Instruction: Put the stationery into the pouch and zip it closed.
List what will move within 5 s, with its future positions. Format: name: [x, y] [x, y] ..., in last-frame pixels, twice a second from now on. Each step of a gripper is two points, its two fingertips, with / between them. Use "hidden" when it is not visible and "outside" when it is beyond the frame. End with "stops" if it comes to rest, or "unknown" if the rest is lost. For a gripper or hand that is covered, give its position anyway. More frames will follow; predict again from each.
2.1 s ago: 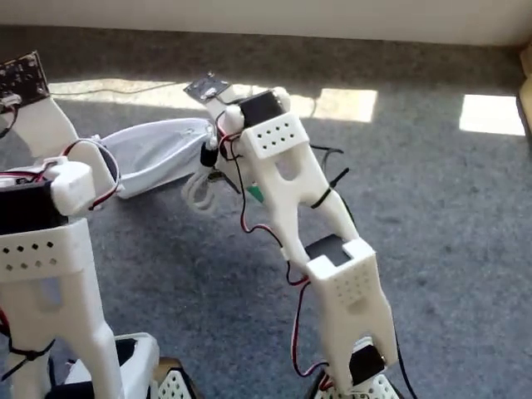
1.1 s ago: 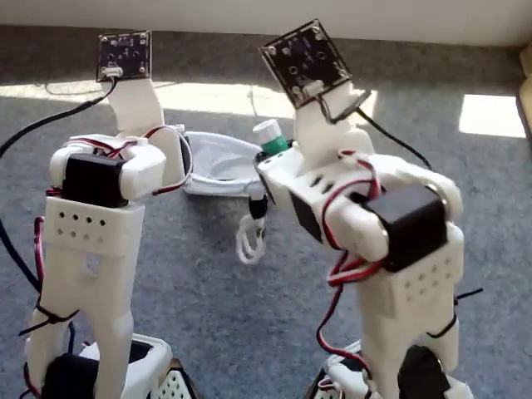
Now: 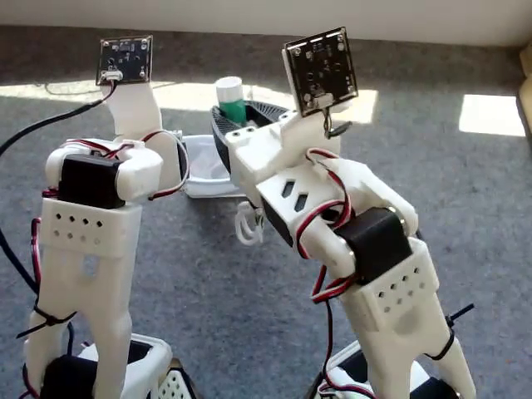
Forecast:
translucent white zipper pouch: [233, 167] [233, 165] [234, 166] [233, 167] [233, 167] [232, 165] [230, 161] [230, 163] [231, 165] [236, 173] [259, 180]
green and white glue stick: [233, 106] [219, 106] [225, 146] [218, 175] [216, 175] [216, 173] [214, 167] [215, 169] [216, 172] [224, 177] [255, 174]
left gripper: [175, 164]/[181, 165] [175, 164]/[181, 165] [176, 164]/[182, 165] [175, 164]/[181, 165] [175, 164]/[181, 165] [172, 163]/[178, 165] [172, 163]/[178, 165] [172, 163]/[177, 165] [173, 164]/[179, 166] [181, 159]/[200, 162] [214, 146]/[252, 159]
right gripper: [214, 107]/[244, 101] [203, 106]/[231, 101] [207, 134]/[233, 124] [201, 148]/[226, 129] [229, 169]/[255, 150] [233, 199]/[255, 184] [236, 187]/[257, 174] [244, 181]/[266, 169] [249, 182]/[270, 174] [255, 217]/[275, 207] [263, 251]/[283, 239]

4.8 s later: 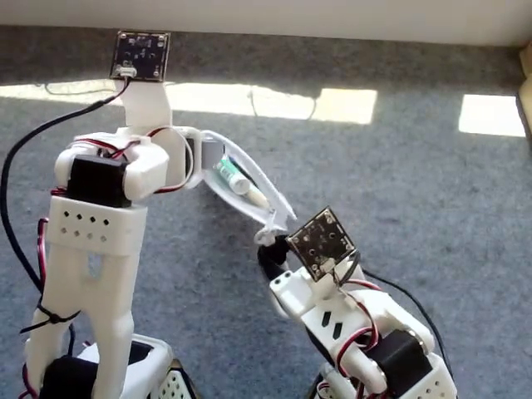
translucent white zipper pouch: [241, 180] [287, 179] [327, 204] [332, 209] [341, 204] [344, 204] [344, 204] [344, 202] [341, 191] [336, 188] [329, 183]
green and white glue stick: [232, 176] [289, 171] [330, 195] [338, 205] [346, 202] [348, 201] [348, 202] [347, 199] [338, 185] [332, 182] [324, 180]
beige pen: [248, 190] hidden [322, 202] [320, 197] [326, 193] [327, 193] [327, 194] [326, 193] [319, 190] [314, 187] [306, 185]
left gripper: [187, 148]/[224, 153] [255, 143]/[294, 168] [286, 133]/[335, 172] [246, 148]/[297, 192] [232, 187]/[274, 236] [269, 203]/[302, 260] [293, 207]/[317, 259] [308, 213]/[319, 237] [311, 212]/[314, 219] [309, 207]/[313, 212] [306, 202]/[309, 207]
right gripper: [261, 247]/[281, 235] [266, 257]/[287, 245] [270, 263]/[293, 250] [282, 253]/[304, 243] [300, 244]/[322, 235] [304, 245]/[326, 238] [305, 249]/[327, 241] [310, 245]/[332, 237] [334, 224]/[354, 216] [360, 209]/[382, 203] [376, 195]/[398, 190]

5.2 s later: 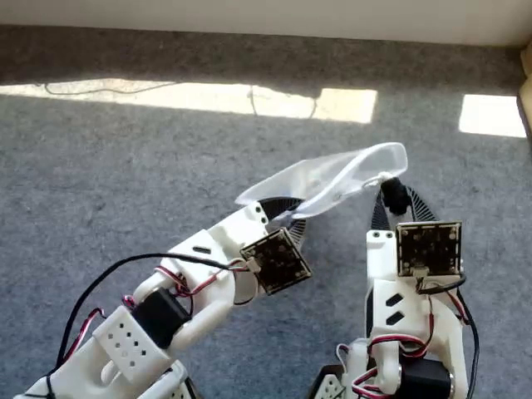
translucent white zipper pouch: [327, 181] [312, 190] [318, 195] [299, 201] [289, 202] [291, 198] [288, 195] [279, 200] [270, 211] [271, 213] [231, 186]
green and white glue stick: [321, 179] [320, 183] [309, 172] [288, 205] [276, 224] hidden hidden hidden hidden hidden [233, 198]
beige pen: [303, 185] hidden [299, 198] hidden hidden hidden hidden hidden hidden hidden hidden
left gripper: [304, 199]/[308, 204] [269, 208]/[273, 212] [252, 205]/[282, 233] [257, 216]/[295, 254] [263, 220]/[299, 257] [270, 214]/[289, 231] [271, 209]/[279, 214] [259, 216]/[266, 221] [244, 229]/[252, 234] [242, 227]/[249, 233] [199, 190]/[209, 195]
right gripper: [382, 189]/[404, 185] [398, 187]/[421, 185] [344, 198]/[368, 192] [317, 206]/[340, 197] [300, 212]/[323, 202] [299, 214]/[322, 204] [311, 204]/[334, 195] [333, 182]/[356, 175] [347, 165]/[371, 160] [362, 163]/[385, 158] [364, 196]/[421, 181]

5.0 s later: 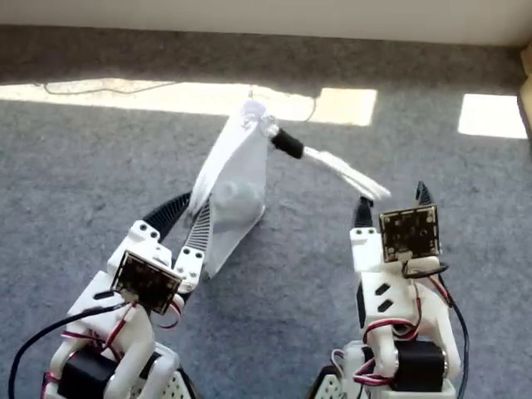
translucent white zipper pouch: [231, 186] [183, 145] [221, 180] [257, 208] [280, 206] stops
green and white glue stick: [233, 198] hidden hidden hidden [263, 228] stops
left gripper: [199, 190]/[209, 195] [173, 158]/[182, 167] [222, 182]/[239, 197] [234, 198]/[266, 220] [195, 194]/[221, 207] [150, 183]/[154, 185] [162, 215]/[165, 217] [173, 247]/[177, 250] [171, 260]/[175, 262] [161, 260]/[165, 262] [157, 264]/[161, 265]
right gripper: [364, 196]/[421, 181] [367, 193]/[427, 186] [367, 193]/[427, 186] [367, 193]/[427, 186] [370, 197]/[414, 192] [376, 207]/[382, 207] [369, 235]/[375, 235] [363, 264]/[368, 264] [365, 276]/[370, 276] [371, 276]/[377, 276] [371, 276]/[377, 276]

